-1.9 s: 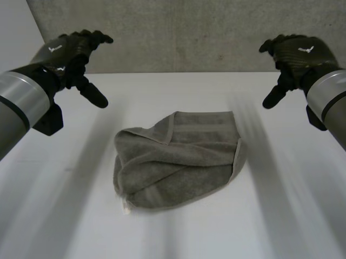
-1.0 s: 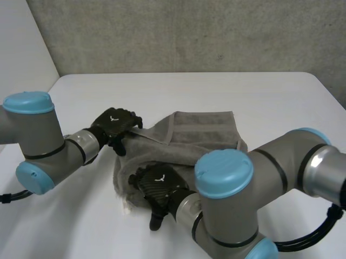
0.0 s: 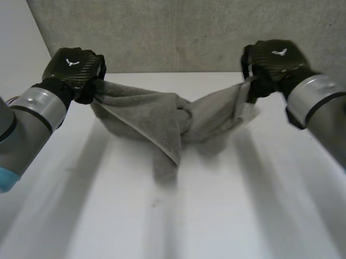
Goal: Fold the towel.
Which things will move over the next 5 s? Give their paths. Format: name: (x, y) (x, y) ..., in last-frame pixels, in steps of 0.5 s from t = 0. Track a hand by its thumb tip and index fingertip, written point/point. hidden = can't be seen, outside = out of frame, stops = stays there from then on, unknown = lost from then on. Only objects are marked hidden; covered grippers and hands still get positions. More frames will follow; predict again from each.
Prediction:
gray towel: (170, 120) (204, 157) (201, 161) (202, 159) (206, 148) (211, 138) (215, 145) (219, 151) (223, 148) (205, 164) (190, 57)
left robot hand: (92, 98)/(101, 80) (119, 153)/(128, 139) (115, 151)/(126, 101) (97, 146)/(106, 99) (111, 159)/(124, 114) (124, 173)/(143, 128) (137, 192)/(162, 155) (148, 205)/(175, 177) (145, 179)/(162, 161) (103, 178)/(119, 160) (58, 15)/(68, 5)
right robot hand: (250, 97)/(246, 77) (271, 107)/(267, 92) (260, 155)/(249, 110) (223, 215)/(205, 176) (263, 150)/(251, 120) (304, 85)/(297, 64) (310, 97)/(303, 78) (314, 109)/(308, 92) (315, 114)/(308, 97) (294, 174)/(277, 158) (323, 4)/(319, 0)

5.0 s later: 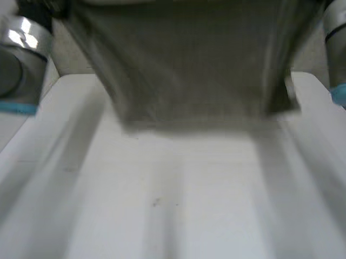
gray towel: (190, 57) (172, 111) (180, 145) (185, 162) (195, 44) (183, 132) (185, 135) (184, 137) (183, 142) (187, 158) (190, 159)
left robot hand: (58, 15)/(68, 5) (88, 118)/(95, 101) (74, 166)/(88, 148) (76, 161)/(93, 147) (54, 19)/(62, 5) (95, 153)/(106, 138) (91, 174)/(105, 153) (83, 175)/(94, 164) (86, 181)/(97, 171) (77, 181)/(89, 171) (82, 159)/(93, 147)
right robot hand: (323, 4)/(319, 0) (258, 127)/(244, 106) (293, 171)/(271, 151) (294, 169)/(274, 154) (342, 4)/(334, 0) (277, 155)/(263, 136) (294, 159)/(279, 137) (296, 161)/(281, 138) (298, 166)/(282, 144) (308, 182)/(288, 163) (304, 168)/(287, 152)

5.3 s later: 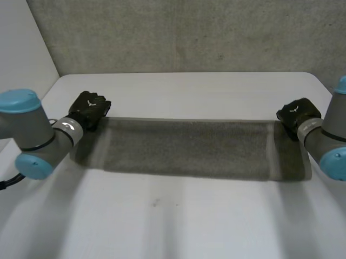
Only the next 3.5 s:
gray towel: (192, 148) (191, 147) (191, 147) (200, 150) (208, 152) (211, 156) (198, 158) (182, 157)
left robot hand: (97, 125)/(108, 110) (107, 130)/(128, 96) (93, 142)/(114, 97) (90, 145)/(111, 98) (88, 147)/(107, 98) (108, 152)/(129, 102) (134, 158)/(153, 109) (122, 162)/(136, 111)
right robot hand: (290, 133)/(279, 117) (292, 131)/(279, 98) (297, 182)/(281, 139) (256, 167)/(240, 133) (216, 152)/(200, 126) (212, 151)/(195, 122) (209, 177)/(190, 144) (159, 198)/(141, 178)

